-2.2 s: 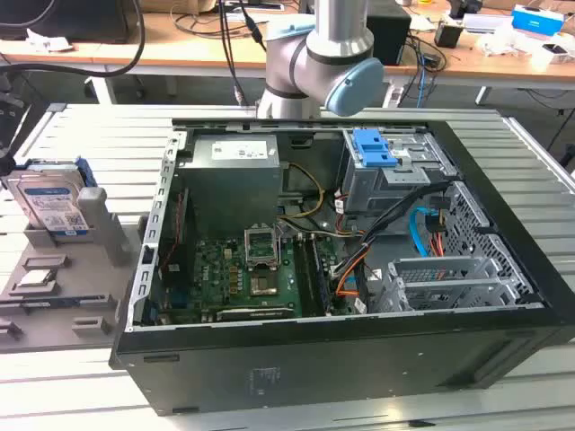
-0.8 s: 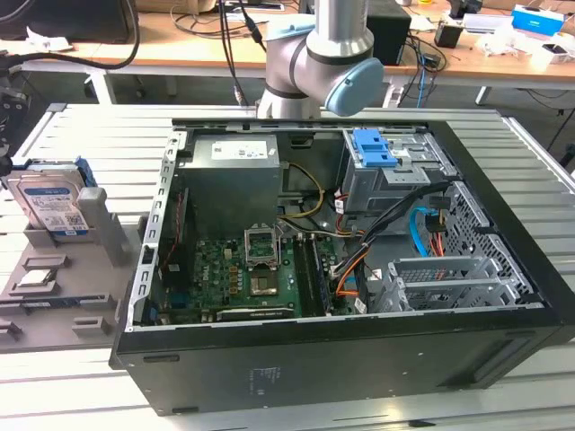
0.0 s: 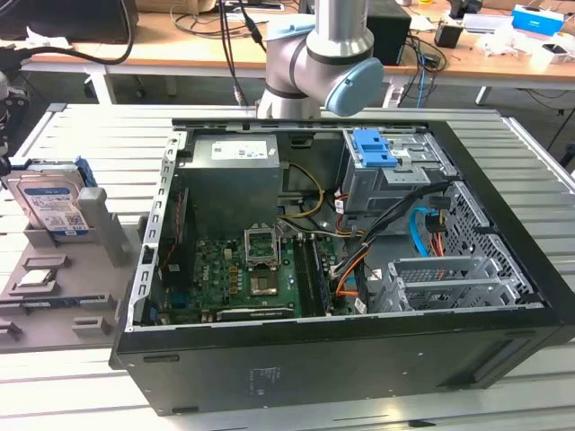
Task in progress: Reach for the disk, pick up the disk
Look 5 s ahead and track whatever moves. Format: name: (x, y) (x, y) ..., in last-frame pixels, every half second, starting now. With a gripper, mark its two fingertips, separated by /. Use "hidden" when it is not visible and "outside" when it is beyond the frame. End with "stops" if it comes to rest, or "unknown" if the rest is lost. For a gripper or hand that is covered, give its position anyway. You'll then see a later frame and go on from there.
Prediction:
black robot gripper: (0, 180)/(7, 176) (0, 179)/(7, 177) (0, 178)/(7, 177) (0, 178)/(6, 178) (0, 176)/(5, 178) (0, 175)/(5, 179) (0, 173)/(4, 179) (0, 172)/(4, 179) (0, 170)/(3, 180) stops

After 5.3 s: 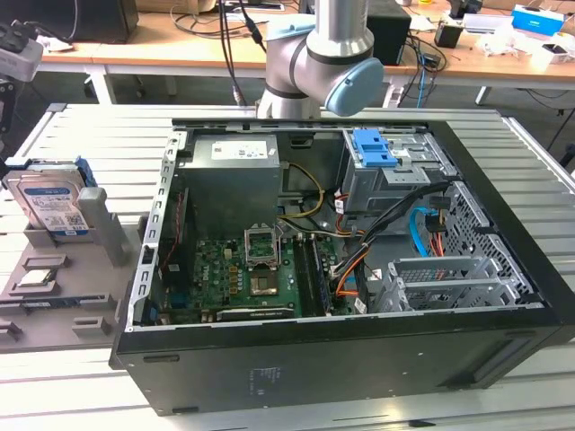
black robot gripper: (0, 166)/(3, 181) (0, 165)/(2, 181) (1, 163)/(2, 181) (2, 163)/(1, 181) (3, 163)/(1, 181) (5, 163)/(1, 181) (7, 163)/(0, 181) (9, 163)/(0, 181) (11, 160)/(1, 179) (14, 157)/(3, 177) (17, 155)/(4, 175)

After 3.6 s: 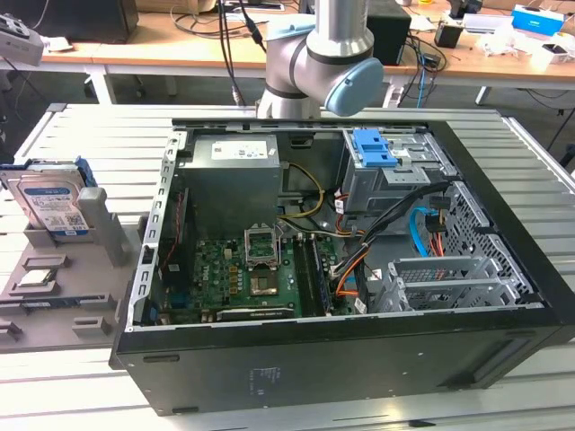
black robot gripper: (9, 163)/(0, 181) (12, 160)/(1, 179) (15, 157)/(3, 176) (18, 154)/(4, 174) (20, 151)/(6, 172) (24, 152)/(10, 173) (27, 155)/(14, 177) (31, 159)/(18, 179) (34, 162)/(20, 182) (35, 165)/(22, 185) (36, 167)/(24, 188)

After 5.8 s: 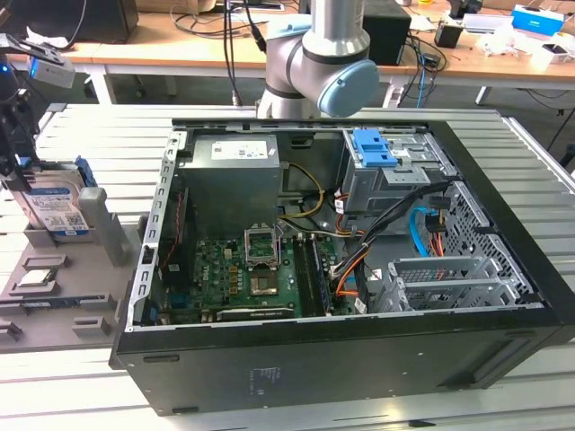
hard disk in blue caddy: (56, 200) (56, 200) (56, 200) (56, 200) (56, 200) (56, 200) (56, 200) (56, 200) (55, 198) (54, 194) (53, 189)

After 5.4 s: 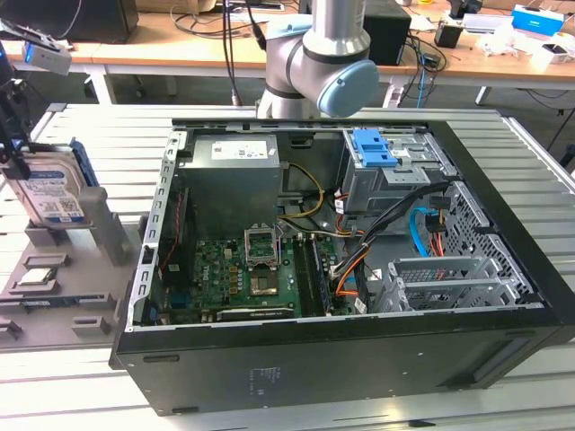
hard disk in blue caddy: (52, 185) (50, 178) (49, 171) (47, 164) (46, 156) (44, 148) (42, 140) (39, 131) (37, 122) (35, 111) (32, 100)
black robot gripper: (30, 164)/(24, 179) (27, 157)/(21, 171) (24, 149)/(18, 163) (20, 142)/(14, 155) (17, 134)/(11, 148) (14, 125)/(8, 138) (11, 115)/(6, 128) (8, 105)/(3, 118) (4, 95)/(1, 108) outside outside

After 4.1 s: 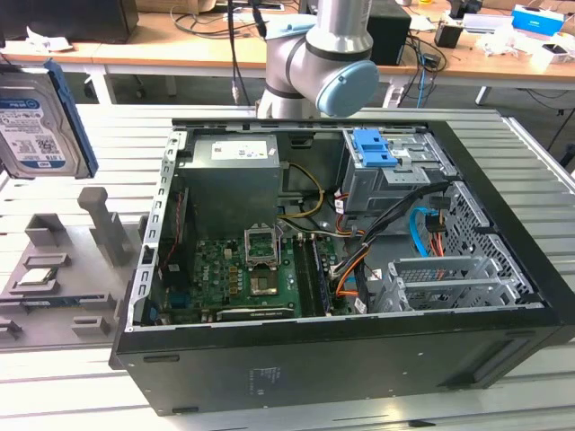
hard disk in blue caddy: (37, 120) (34, 109) (32, 98) (29, 86) (27, 75) (24, 64) (21, 52) (19, 41) (22, 36) (30, 36) (37, 35)

